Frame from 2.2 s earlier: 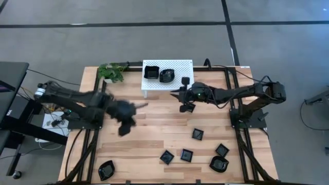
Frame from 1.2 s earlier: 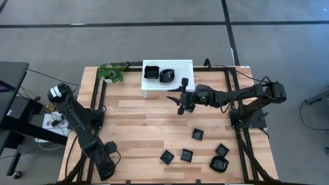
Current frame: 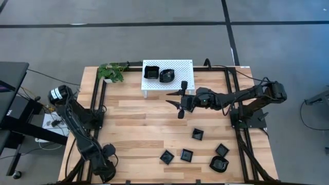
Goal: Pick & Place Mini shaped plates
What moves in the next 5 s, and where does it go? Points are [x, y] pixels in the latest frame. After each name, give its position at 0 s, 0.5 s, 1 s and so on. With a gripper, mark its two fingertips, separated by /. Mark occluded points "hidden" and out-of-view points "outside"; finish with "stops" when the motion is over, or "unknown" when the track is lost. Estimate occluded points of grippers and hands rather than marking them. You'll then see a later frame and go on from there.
black leaf-shaped bowl: [107, 173] [107, 173] [107, 173] [108, 173] [112, 169] [130, 148] [139, 134] [139, 132] [139, 133] [139, 131] [140, 130]
robot's left gripper: [104, 165]/[105, 167] [104, 162]/[106, 165] [105, 162]/[107, 165] [107, 162]/[108, 165] [108, 165]/[108, 165] [127, 145]/[127, 145] [137, 125]/[137, 125] [137, 125]/[137, 126] [137, 127]/[137, 127] [137, 126]/[137, 126] [141, 122]/[142, 124]
robot's right gripper: [166, 101]/[166, 95] [165, 101]/[166, 96] [165, 101]/[166, 96] [165, 105]/[166, 99] [165, 105]/[166, 100] [167, 121]/[165, 115] [168, 135]/[165, 130] [152, 140]/[148, 135] [145, 138]/[142, 136] [144, 135]/[143, 134] [144, 134]/[144, 134]

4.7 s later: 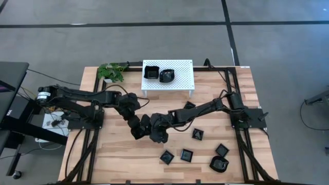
black leaf-shaped bowl: [139, 131] [141, 130] [150, 125] [169, 102] [168, 80] [166, 76] stops
robot's left gripper: [138, 124]/[138, 125] [142, 120]/[143, 123] [148, 118]/[148, 120] [146, 111]/[146, 114] [142, 111]/[142, 114] stops
robot's right gripper: [144, 134]/[144, 134] [144, 134]/[144, 134] [153, 131]/[153, 131] [173, 107]/[173, 107] [168, 82]/[168, 82] [167, 83]/[167, 83] [168, 81]/[168, 81] [169, 83]/[168, 80] [169, 92]/[168, 88] [176, 76]/[176, 75] [171, 79]/[171, 79]

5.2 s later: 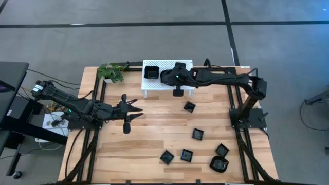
robot's right gripper: [171, 80]/[171, 80] [167, 80]/[167, 80] [186, 110]/[186, 110] [193, 127]/[194, 126] [204, 151]/[205, 146] [216, 165]/[217, 160] [219, 172]/[220, 167] [219, 176]/[220, 171] [217, 175]/[218, 170] stops

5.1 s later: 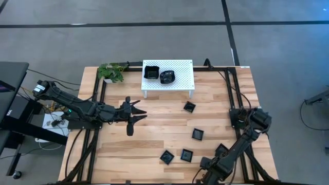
black leaf-shaped bowl: hidden hidden hidden [187, 128] [175, 90] [169, 77] stops
robot's left gripper: [147, 113]/[147, 116] [147, 113]/[147, 116] [144, 109]/[144, 112] [140, 105]/[140, 108] [140, 105]/[140, 108] [140, 105]/[140, 108] [140, 105]/[140, 108] [140, 104]/[140, 108] [140, 104]/[140, 108] [140, 104]/[140, 107] [143, 112]/[142, 115]
robot's right gripper: [215, 173]/[217, 168] [217, 170]/[217, 170] [208, 161]/[208, 161] [188, 116]/[188, 116] [176, 89]/[176, 89] [171, 83]/[171, 83] [170, 80]/[170, 80] [169, 80]/[169, 80] [168, 82]/[168, 78] [176, 82]/[176, 75] [189, 112]/[191, 105]

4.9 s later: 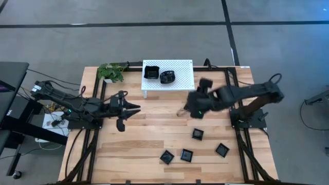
robot's left gripper: [141, 107]/[141, 110] [145, 113]/[145, 116] stops
robot's right gripper: [192, 100]/[193, 93] [186, 135]/[186, 128] [176, 134]/[177, 128] [194, 122]/[195, 114] [190, 114]/[192, 108] [188, 113]/[189, 107] [188, 111]/[189, 107] [188, 107]/[188, 107] [187, 111]/[188, 109] [187, 110]/[188, 105] [188, 110]/[189, 107]

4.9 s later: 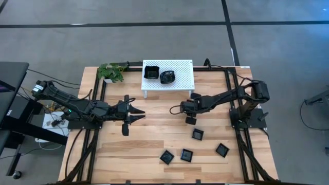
small black square dish: [190, 105] [190, 105] hidden [185, 83] [184, 76] stops
robot's right gripper: [188, 110]/[189, 107] [188, 108]/[188, 108] [183, 106]/[183, 106] [185, 86]/[185, 86] [184, 81]/[184, 81] [183, 80]/[183, 79] [183, 86]/[183, 81] [183, 118]/[183, 113] [190, 143]/[190, 138] [196, 145]/[197, 141] [197, 141]/[198, 137]

